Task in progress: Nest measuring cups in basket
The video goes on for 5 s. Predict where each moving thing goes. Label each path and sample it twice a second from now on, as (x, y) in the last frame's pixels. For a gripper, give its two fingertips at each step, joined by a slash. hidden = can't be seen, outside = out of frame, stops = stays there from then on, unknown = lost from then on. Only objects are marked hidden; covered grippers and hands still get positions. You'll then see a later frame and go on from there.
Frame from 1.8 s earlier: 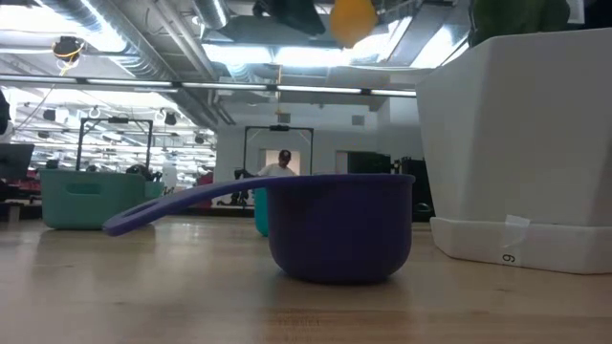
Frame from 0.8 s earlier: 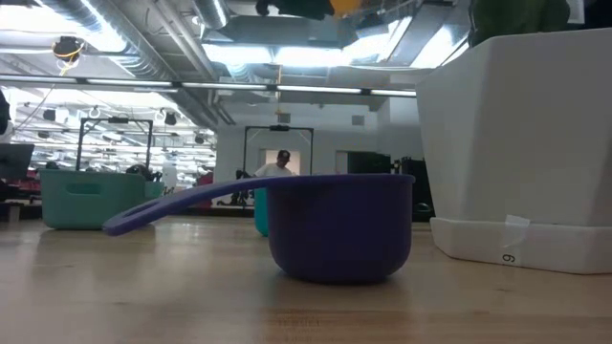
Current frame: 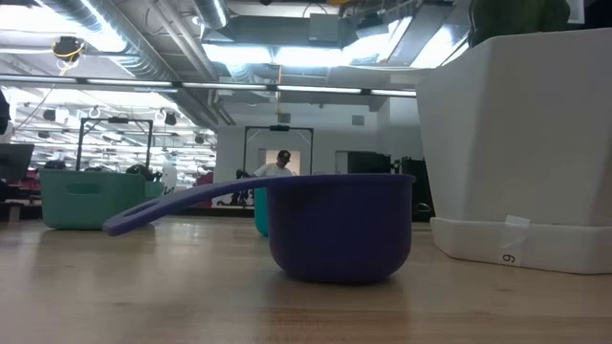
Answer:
yellow measuring cup: (338, 0) (336, 0) (337, 5) (338, 11) (325, 11) (312, 12) (325, 19) (309, 89) (300, 138) (297, 150) (295, 154)
robot's left gripper: outside outside outside (325, 23)/(325, 22) (298, 65)/(299, 65) (293, 57)/(293, 57) (318, 46)/(318, 46) (292, 127)/(292, 127) (284, 165)/(284, 165) (280, 170)/(280, 169) (279, 170)/(279, 170)
robot's right gripper: outside outside outside outside outside (443, 6)/(438, 17) (439, 41)/(437, 49) stops

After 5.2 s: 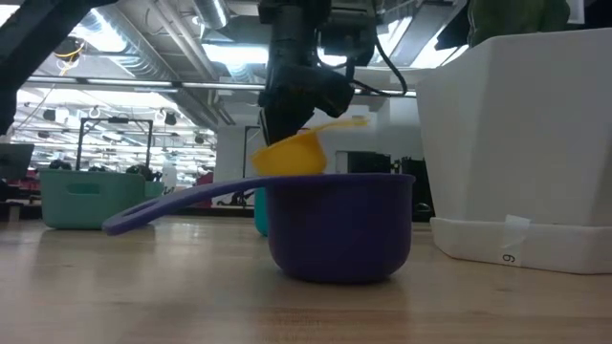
yellow measuring cup: (295, 155) (299, 173) hidden hidden hidden hidden hidden hidden hidden (304, 200) (304, 200)
purple measuring cup: (316, 222) (316, 222) (316, 222) (316, 222) (316, 222) (316, 222) (315, 221) (316, 222) (318, 188) (310, 48) (287, 84)
robot's left gripper: (279, 173)/(280, 173) (280, 181)/(281, 181) (279, 181)/(282, 180) (294, 143)/(296, 138) (345, 115)/(346, 106) (351, 105)/(353, 94) (356, 169)/(358, 165) (349, 203)/(350, 204) (343, 171)/(343, 171) (290, 46)/(291, 46) (259, 76)/(260, 76)

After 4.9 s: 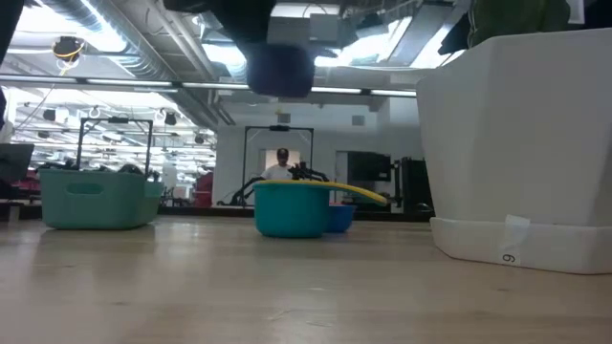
purple measuring cup: (282, 70) (305, 140) (305, 164) (305, 187) stops
robot's left gripper: (257, 67)/(258, 67) (269, 126)/(270, 126) (271, 142)/(272, 142) (267, 152)/(273, 152) (264, 153)/(277, 155) (311, 146)/(322, 143) (332, 105)/(337, 102) (293, 128)/(296, 127) (274, 145)/(282, 144) (280, 185)/(290, 185) (284, 206)/(293, 206)

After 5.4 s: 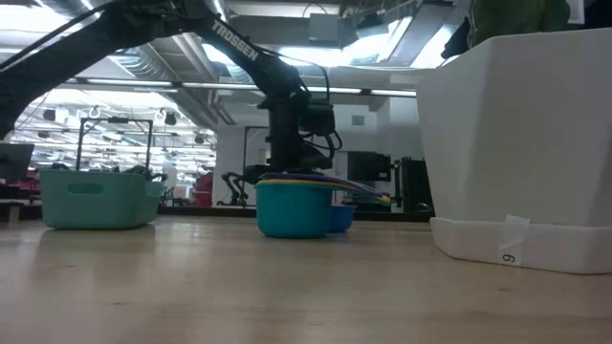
coral red measuring cup: hidden hidden hidden (304, 102) (315, 79) (308, 120) (303, 151) (299, 166) (301, 174) (302, 182) (302, 186)
robot's left gripper: (285, 213)/(293, 213) (289, 213)/(290, 213) (290, 179)/(291, 179) (300, 111)/(300, 111) (312, 92)/(312, 92) (305, 137)/(305, 137) (300, 160)/(300, 160) (292, 174)/(292, 174) (294, 174)/(296, 173) (297, 173)/(299, 172) (307, 174)/(313, 172)

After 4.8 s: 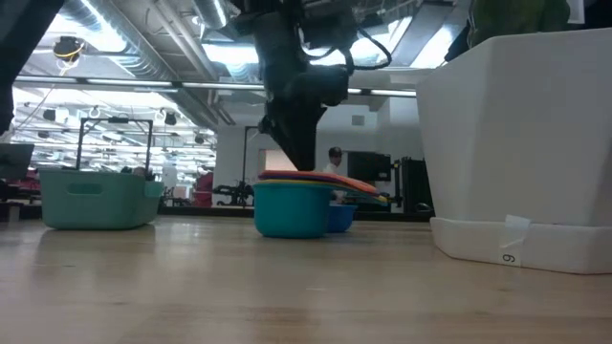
small blue measuring cup: (333, 218) (333, 218) (359, 215) (403, 216) (408, 220) (408, 220) (408, 221) (408, 221) (408, 221) (408, 221) (402, 212)
robot's left gripper: (306, 173)/(311, 171) (309, 174)/(317, 172) (307, 204)/(315, 203) (301, 221)/(309, 220) (307, 175)/(313, 174) (263, 118)/(266, 117) (226, 150)/(228, 147) stops
robot's right gripper: (454, 55)/(450, 63) (454, 55)/(450, 63) (454, 54)/(450, 62) (451, 59)/(447, 67) (451, 60)/(448, 69) (441, 75)/(440, 84) (426, 129)/(428, 137) (425, 169)/(432, 179) (424, 195)/(430, 204) (424, 214)/(430, 221) (418, 224)/(423, 229)

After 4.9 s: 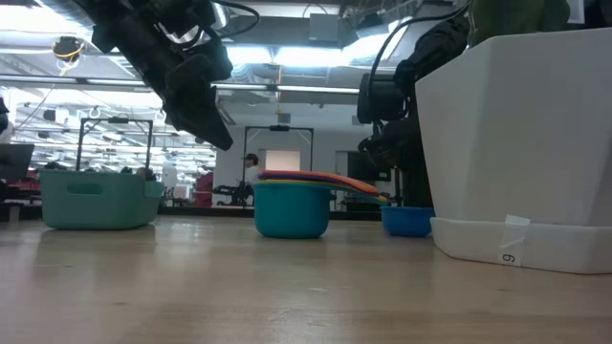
small blue measuring cup: (408, 221) (375, 178) (341, 135) (307, 92) (299, 76) (292, 65) (296, 70) (292, 67) (287, 62) (282, 56) (281, 56)
robot's left gripper: (231, 147)/(232, 145) (231, 147)/(232, 145) (231, 147)/(232, 145) (254, 124)/(258, 119) (267, 62)/(273, 56) (270, 62)/(276, 56) (275, 56)/(283, 46) (274, 51)/(282, 41) (275, 43)/(282, 32) (276, 40)/(281, 33) (278, 37)/(279, 36)
robot's right gripper: (417, 223)/(423, 229) (410, 224)/(410, 225) (355, 179)/(356, 180) (315, 97)/(317, 98) (313, 78)/(314, 79) (304, 72)/(305, 73) (307, 77)/(309, 78) (305, 74)/(306, 74) (295, 63)/(296, 63) (293, 60)/(294, 61) (291, 58)/(293, 59)

